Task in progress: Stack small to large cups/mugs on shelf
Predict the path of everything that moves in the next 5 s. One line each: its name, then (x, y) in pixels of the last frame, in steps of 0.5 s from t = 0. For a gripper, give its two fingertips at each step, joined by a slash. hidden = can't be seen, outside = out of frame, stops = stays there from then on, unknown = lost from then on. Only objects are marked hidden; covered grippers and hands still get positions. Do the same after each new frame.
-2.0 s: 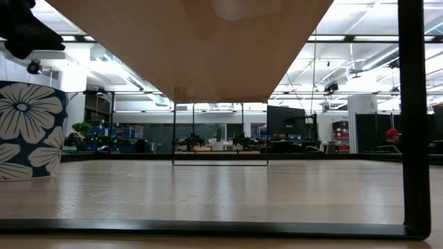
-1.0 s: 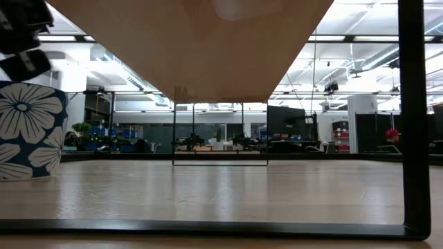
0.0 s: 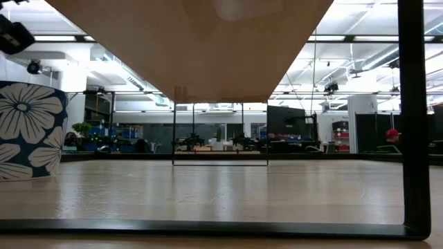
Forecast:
blue cup with white flowers: (12, 131) (12, 131) (12, 131) (12, 131) (12, 131) (12, 131) (12, 131) (14, 130) (15, 130) (7, 126) (9, 115)
robot's left gripper: outside (14, 55)/outside (52, 52)/(38, 40) (59, 66)/(51, 54) (48, 80)/(39, 69) (41, 83)/(31, 73) (34, 81)/(23, 69) (28, 93)/(17, 81) (35, 103)/(25, 93) (36, 104)/(33, 101) (35, 101)/(35, 101)

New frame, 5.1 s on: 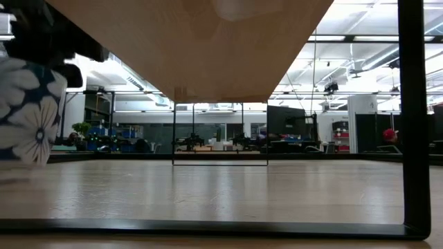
blue cup with white flowers: (10, 112) (54, 29) (73, 0) hidden hidden hidden hidden hidden hidden hidden hidden
robot's left gripper: (36, 97)/(36, 97) (63, 26)/(63, 26) outside outside outside outside outside outside outside outside outside
robot's right gripper: (286, 0)/(287, 0) (285, 1)/(286, 1) (285, 1)/(286, 1) outside outside stops

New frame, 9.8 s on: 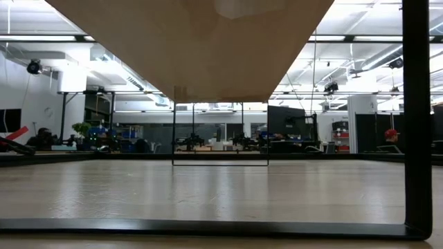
robot's left gripper: outside outside outside outside outside (83, 8)/(77, 1) (84, 24)/(78, 17) (85, 32)/(79, 26) (85, 63)/(79, 57) (91, 65)/(87, 60) (93, 61)/(88, 56)
robot's right gripper: outside outside outside/(257, 1) (278, 12)/(277, 15) (297, 47)/(296, 49) (306, 74)/(305, 76) (316, 76)/(315, 78) (325, 75)/(323, 76) (339, 108)/(337, 109) (349, 76)/(346, 77) (352, 66)/(350, 66)

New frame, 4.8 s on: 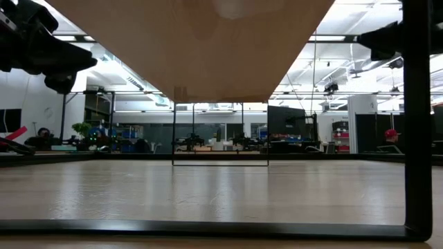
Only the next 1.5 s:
robot's left gripper: (92, 63)/(88, 58) (93, 60)/(89, 55) (93, 63)/(88, 59) (94, 72)/(89, 68)
robot's right gripper: (354, 64)/(352, 65) (348, 81)/(346, 81) (347, 92)/(345, 93) (346, 109)/(344, 109)

